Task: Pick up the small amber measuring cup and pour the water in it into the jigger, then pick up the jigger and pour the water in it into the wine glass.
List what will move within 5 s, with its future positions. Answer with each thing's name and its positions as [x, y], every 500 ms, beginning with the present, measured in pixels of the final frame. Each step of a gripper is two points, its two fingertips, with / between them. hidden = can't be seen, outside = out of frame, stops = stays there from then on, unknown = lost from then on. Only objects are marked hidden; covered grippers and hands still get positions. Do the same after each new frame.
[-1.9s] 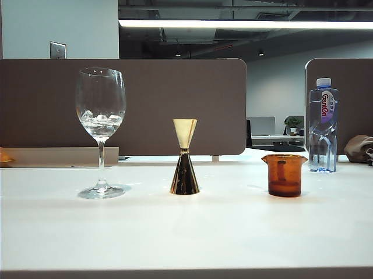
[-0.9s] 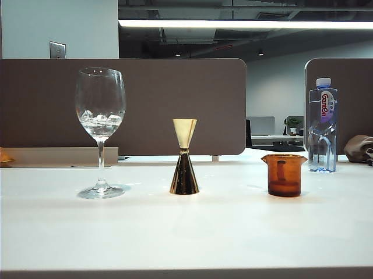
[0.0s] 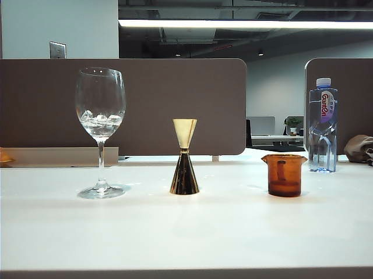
robot's right gripper: outside outside outside outside outside outside outside outside outside [324, 47]/[327, 48] [321, 135]/[328, 137]

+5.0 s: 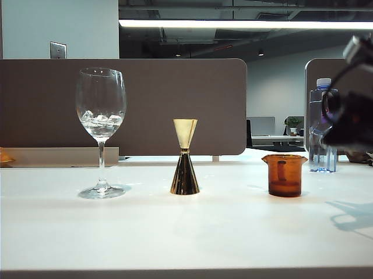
small amber measuring cup: [285, 176] [285, 176] [285, 176] [285, 176] [283, 176] [283, 167] [274, 105] [237, 71] [222, 80] [220, 94] [216, 101]
robot's right gripper: [321, 137]/[329, 139] [296, 174]/[323, 179] [270, 160]/[304, 164] [254, 170]/[290, 174] [260, 180]/[286, 182] [262, 178]/[284, 180] [257, 118]/[278, 118] [221, 78]/[240, 77] [211, 92]/[229, 87] [209, 106]/[225, 98] [207, 117]/[220, 106]

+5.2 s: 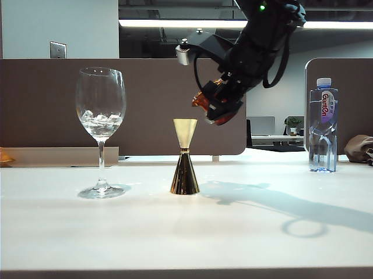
small amber measuring cup: [214, 103] [208, 98] [210, 94] [211, 91] [211, 88] [212, 87] [208, 86] [203, 85] [204, 84] [204, 80] [211, 85]
robot's right gripper: [207, 119]/[218, 106] [202, 117]/[210, 102] [207, 112]/[213, 95] [209, 112]/[211, 93] [211, 107]/[211, 87] [214, 107]/[211, 86] [209, 105]/[204, 84] [206, 103]/[201, 82] [207, 101]/[199, 79] [205, 97]/[200, 75] [202, 97]/[208, 78]

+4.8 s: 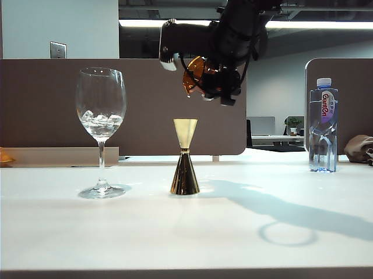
small amber measuring cup: [204, 78] [219, 93] [242, 109] [271, 135] [278, 156] [277, 170] [277, 176] [277, 176] [281, 176] stops
robot's right gripper: [204, 97]/[204, 76] [204, 100]/[222, 90] [228, 119]/[251, 115] [261, 143]/[285, 145] [259, 169]/[284, 170] [258, 182]/[282, 183] [257, 182]/[284, 183] [257, 183]/[294, 184] [270, 146]/[310, 146] [243, 107]/[281, 110] [185, 126]/[221, 127]

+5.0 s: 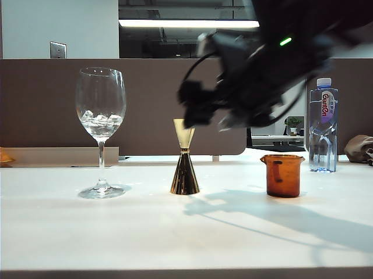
gold metal jigger: [185, 157] [185, 157] [185, 157] [185, 157] [185, 157] [185, 157] [184, 156] [183, 155] [183, 155] [188, 152] [192, 120]
robot's right gripper: [183, 127]/[219, 128] [160, 155]/[194, 154] [165, 147]/[197, 147] [165, 148]/[192, 151] [166, 153]/[189, 157] [167, 156]/[189, 159] [171, 157]/[185, 159] [174, 152]/[181, 153] [176, 153]/[182, 153] [180, 151]/[186, 151] [182, 120]/[188, 120]

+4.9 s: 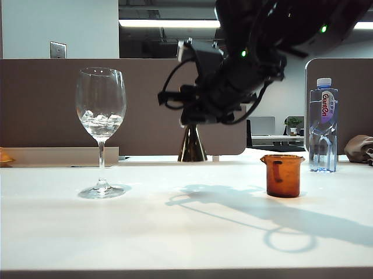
gold metal jigger: [191, 124] [198, 89] [199, 68] [199, 59] [201, 60] [202, 60] [175, 52] [154, 61] [144, 69] [139, 70] [135, 70]
robot's right gripper: [182, 123]/[187, 123] [191, 91]/[197, 91] [186, 60]/[191, 60] [188, 55]/[194, 56] [190, 57]/[196, 57] [190, 57]/[196, 57] [165, 46]/[171, 47] [147, 63]/[152, 63] [132, 75]/[138, 74] [128, 71]/[134, 71] [123, 70]/[128, 69]

